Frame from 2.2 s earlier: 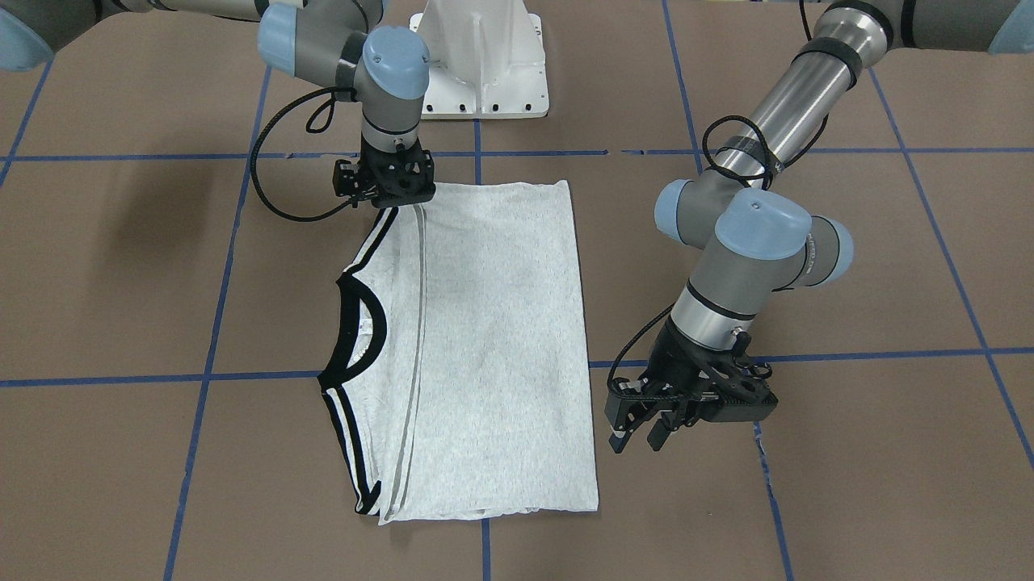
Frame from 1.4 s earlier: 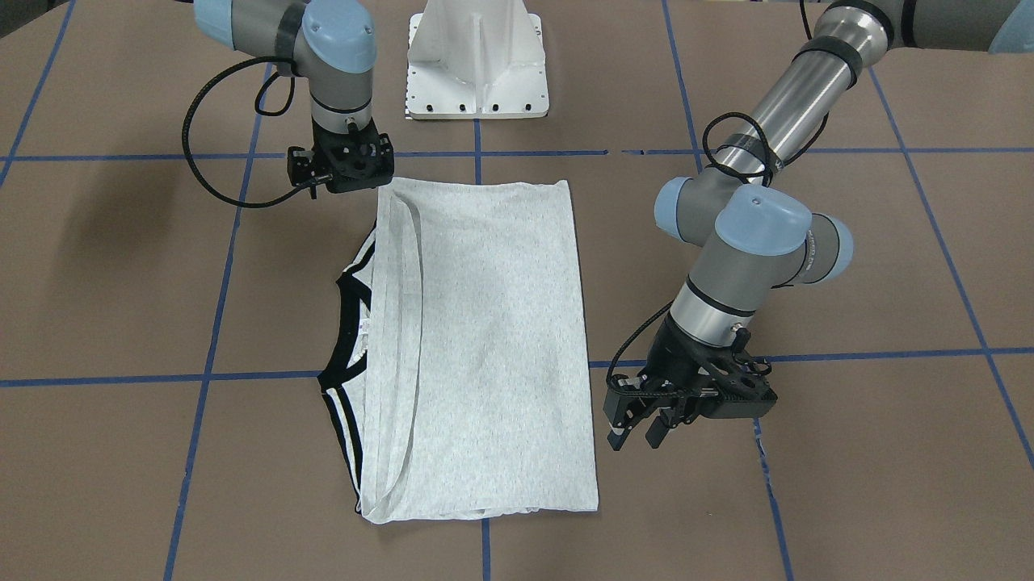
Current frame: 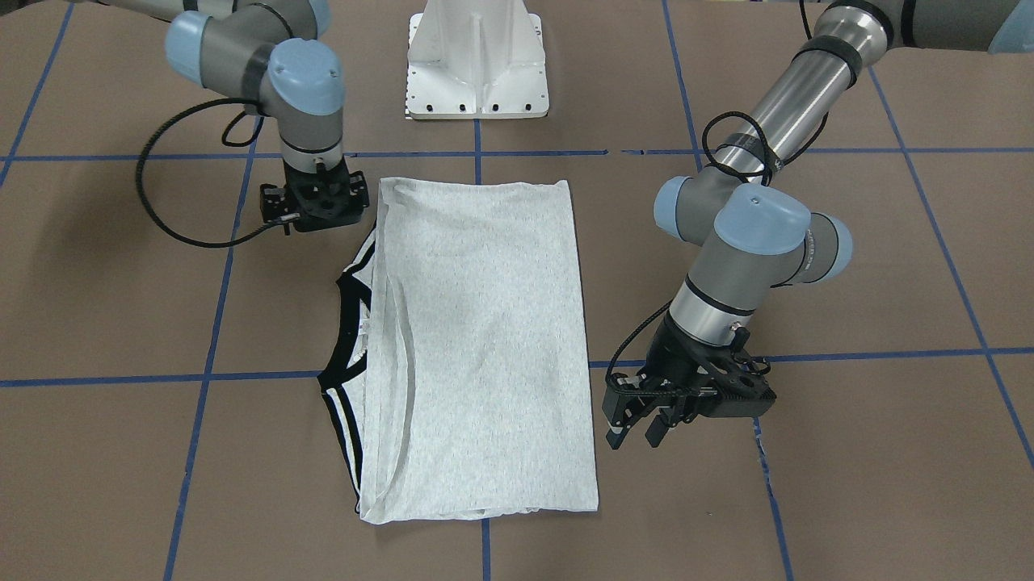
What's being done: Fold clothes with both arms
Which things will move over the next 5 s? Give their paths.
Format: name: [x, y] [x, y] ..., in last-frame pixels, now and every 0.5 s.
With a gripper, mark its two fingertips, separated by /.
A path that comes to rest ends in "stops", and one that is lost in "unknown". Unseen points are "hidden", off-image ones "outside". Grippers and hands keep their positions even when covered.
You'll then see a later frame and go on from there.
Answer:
robot's left gripper: [648, 446]/[611, 448] [648, 446]/[612, 448] [650, 446]/[613, 448] [652, 444]/[616, 446] [649, 442]/[612, 443] [644, 434]/[607, 433] [651, 421]/[615, 420] [654, 420]/[618, 419] stops
robot's right gripper: [350, 222]/[295, 232] [345, 239]/[288, 250] [398, 287]/[340, 297] [398, 328]/[340, 338] [331, 326]/[269, 337] [380, 268]/[319, 269] [432, 216]/[385, 196] [429, 208]/[390, 185] [424, 208]/[390, 186] [422, 209]/[390, 187] [412, 208]/[392, 194]

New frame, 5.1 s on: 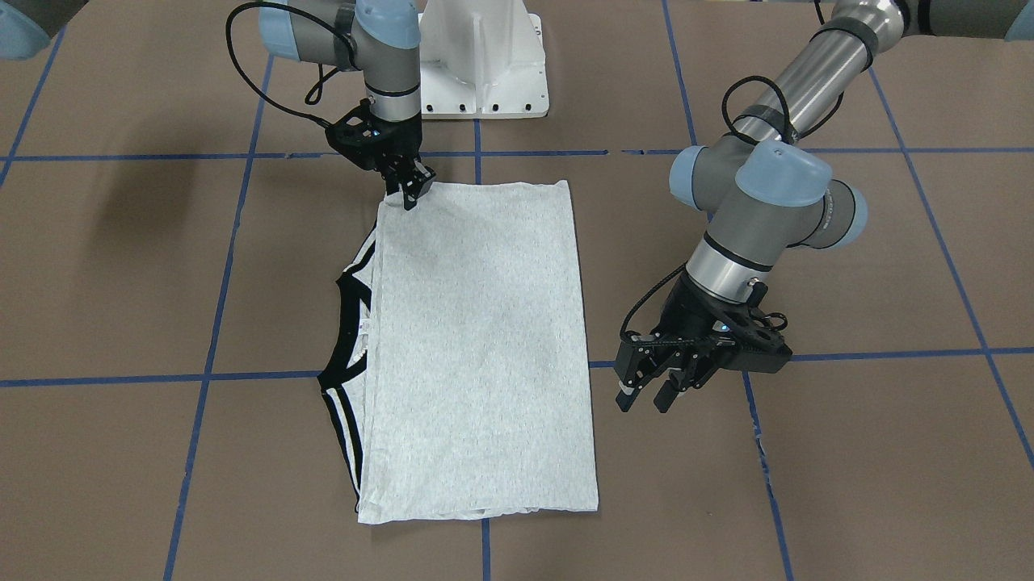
grey T-shirt with black trim: [465, 355] [465, 354] [464, 352] [461, 345] [457, 335] [457, 334] [457, 334] [457, 334] [457, 314] [457, 288] [457, 280]
robot's left gripper: [656, 413]/[620, 411] [660, 407]/[625, 405] [650, 369]/[618, 367] [571, 241]/[548, 242] [542, 175]/[521, 181] [547, 167]/[526, 175] [550, 170]/[530, 177] [543, 175]/[538, 176] [552, 160]/[551, 160] [546, 133]/[545, 133] [543, 96]/[542, 96]
robot's right gripper: [411, 208]/[393, 195] [406, 203]/[403, 201] [398, 191]/[396, 189] [391, 182]/[389, 181] [392, 180]/[389, 178] [393, 179]/[390, 177] [392, 179]/[390, 177] [392, 179]/[389, 177] [397, 173]/[394, 171] [411, 134]/[408, 132] [389, 119]/[387, 117]

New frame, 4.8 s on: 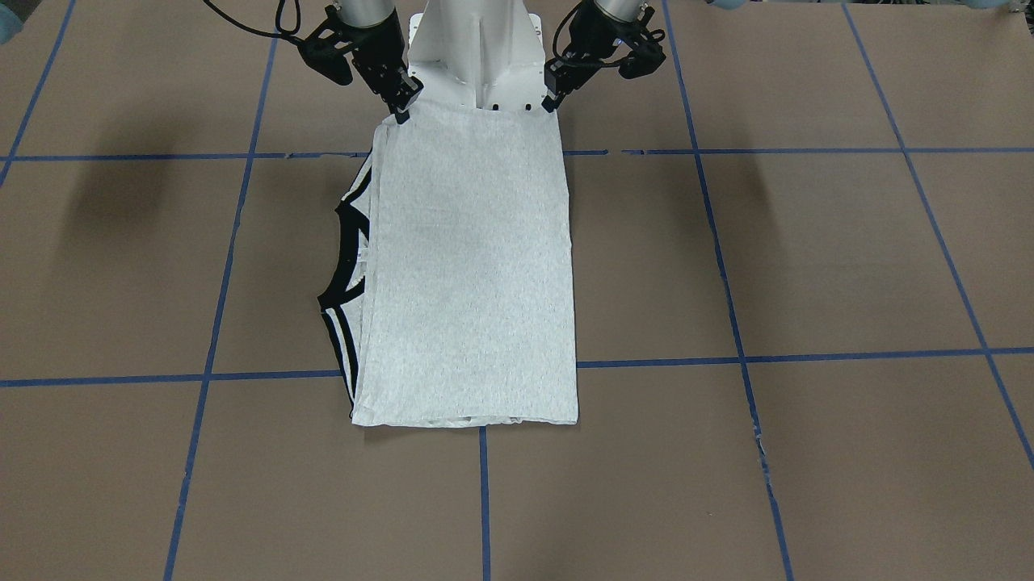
grey T-shirt with black trim: [457, 274] [457, 286] [456, 297] [456, 309] [457, 329] [456, 342] stops
robot's left gripper: [544, 114]/[543, 114] [544, 92]/[544, 92] [544, 174]/[544, 174] [564, 264]/[563, 264] [571, 317]/[569, 317] [577, 362]/[572, 363] [637, 432]/[609, 437] [757, 443]/[726, 441] [952, 419]/[920, 409] outside outside
robot's right gripper: [402, 121]/[399, 120] [381, 127]/[378, 125] [370, 190]/[367, 188] [364, 267]/[362, 265] [377, 332]/[374, 329] [369, 371]/[360, 364] [291, 454]/[237, 426] [125, 483]/[51, 470] outside outside outside

